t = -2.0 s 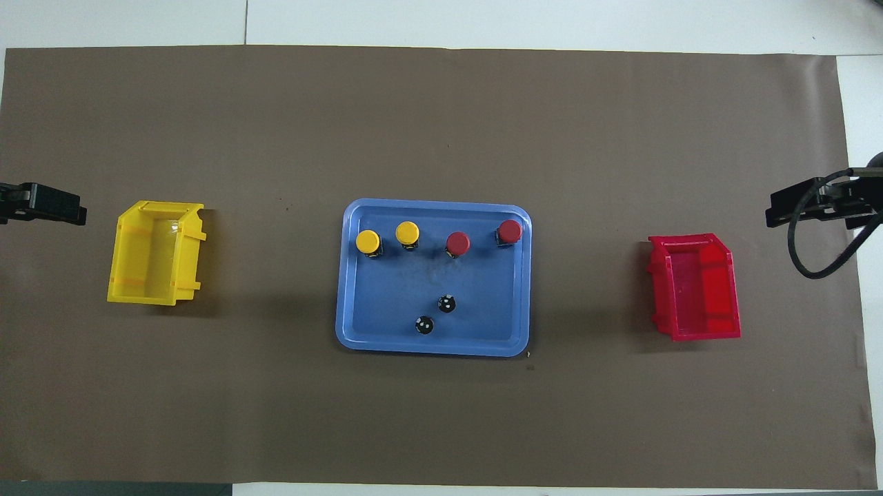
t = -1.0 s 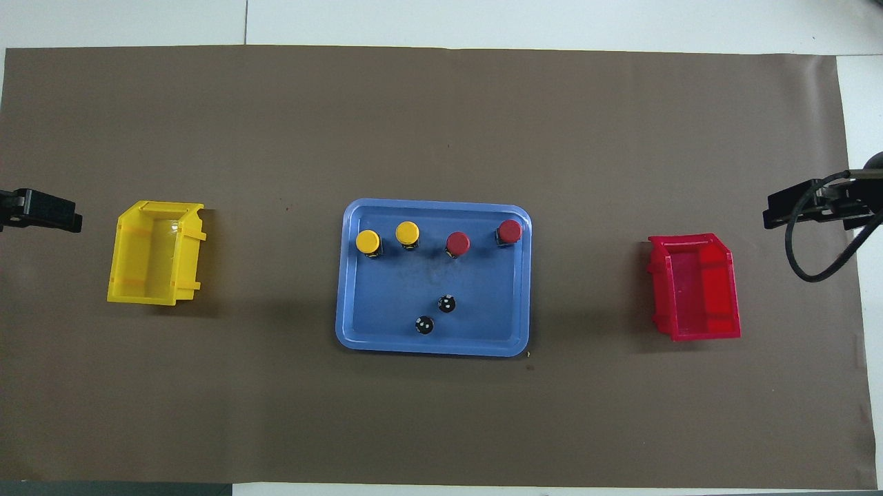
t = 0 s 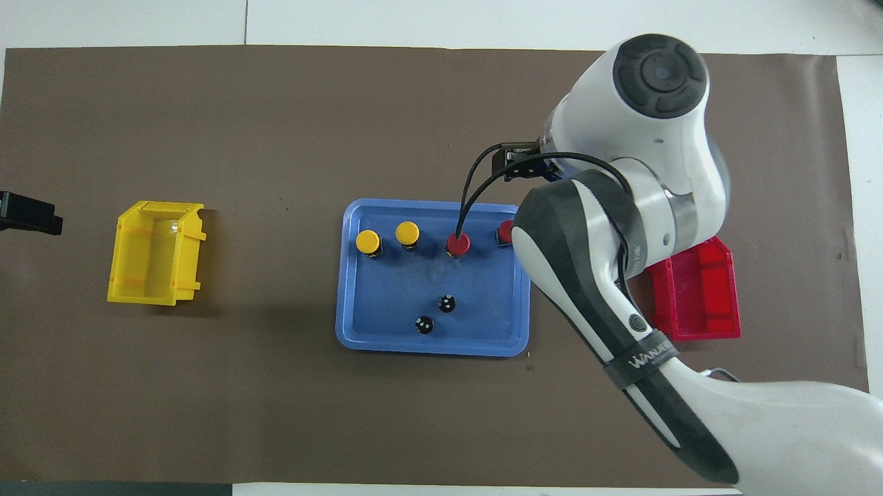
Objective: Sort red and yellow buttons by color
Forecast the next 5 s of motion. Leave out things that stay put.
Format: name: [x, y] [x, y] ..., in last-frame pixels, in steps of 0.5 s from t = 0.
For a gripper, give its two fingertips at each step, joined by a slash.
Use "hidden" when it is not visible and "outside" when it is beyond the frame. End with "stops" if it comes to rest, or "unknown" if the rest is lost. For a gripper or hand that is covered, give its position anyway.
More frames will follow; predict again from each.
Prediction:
red button: [508, 233] [508, 233] [508, 233] [510, 231] [528, 224] [671, 228] [720, 271] [704, 290] [698, 306] hidden [697, 314]
yellow button: [368, 244] [368, 244] [368, 244] [368, 244] [368, 244] [368, 244] [368, 244] [366, 244] [356, 246] [227, 254] [125, 247]
robot's left gripper: [51, 225]/outside [81, 209]/[8, 201] [145, 225]/[79, 215] [265, 229]/[205, 226] [327, 219]/[272, 222] [356, 221]/[304, 224] [380, 228]/[329, 231] [384, 235]/[342, 238] [369, 238]/[347, 240] [239, 242]/[211, 246] [127, 238]/[100, 240]
robot's right gripper: [567, 176]/[510, 175] [536, 213]/[486, 214] [531, 223]/[492, 224] [526, 226]/[497, 227] [536, 217]/[513, 217] [700, 219]/[674, 221] [742, 260]/[718, 263] [723, 277]/[701, 280] [713, 294]/[691, 297] [715, 300]/[686, 304] [746, 260]/[706, 266]

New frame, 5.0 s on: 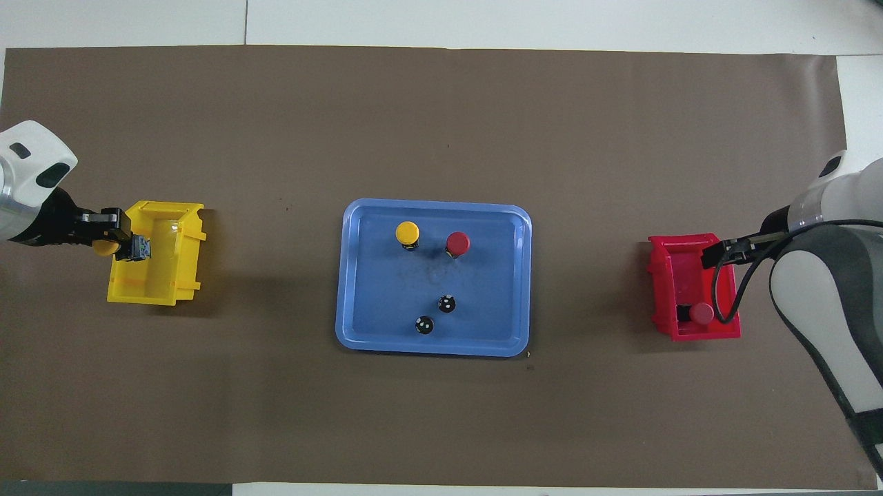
red button: [457, 245] [457, 245] hidden [457, 245] [457, 245] hidden hidden hidden [671, 206] [729, 229] [706, 250]
yellow button: [119, 247] [132, 249] [140, 257] [145, 262] [146, 267] [148, 270] [148, 270] [148, 270] [148, 270] hidden hidden
robot's left gripper: [126, 237]/[99, 239] [135, 237]/[110, 239] [150, 251]/[127, 253] [150, 252]/[127, 254] [153, 259]/[131, 260] [156, 263]/[134, 265] [161, 264]/[132, 265] [151, 255]/[120, 256] [158, 227]/[100, 229] [307, 231]/[247, 238] [402, 236]/[350, 246]
robot's right gripper: [746, 255]/[705, 262] [576, 210]/[533, 209] [482, 200]/[442, 198] [478, 215]/[443, 214] [477, 231]/[442, 231] [475, 242]/[442, 242] [468, 244]/[446, 245] [512, 218]/[488, 217] [682, 207]/[656, 209] [740, 228]/[716, 231] [721, 245]/[698, 248]

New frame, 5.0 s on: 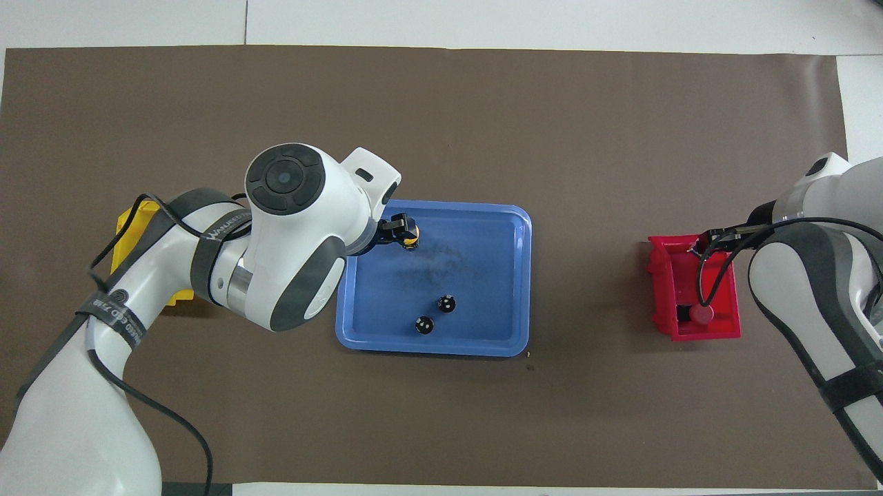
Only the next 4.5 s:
red button: [708, 248] [693, 266] [691, 275] stops
yellow button: [407, 234] [407, 234] [386, 227] [320, 204] [138, 203] [136, 221] [149, 231] stops
robot's left gripper: [397, 235]/[345, 245] [424, 232]/[375, 242] [417, 234]/[396, 239] [345, 203]/[320, 208] [142, 198]/[115, 201] [142, 220]/[118, 223] [155, 230]/[131, 233] [166, 231]/[141, 236] [144, 227]/[98, 235] [98, 231]/[29, 238]
robot's right gripper: [723, 245]/[701, 247] [706, 264]/[684, 266] [701, 273]/[679, 275] [705, 275]/[677, 279] [747, 246]/[700, 255] [818, 226]/[754, 235] [869, 226]/[796, 236] [865, 221]/[792, 230] [845, 217]/[771, 227] [848, 208]/[772, 216]

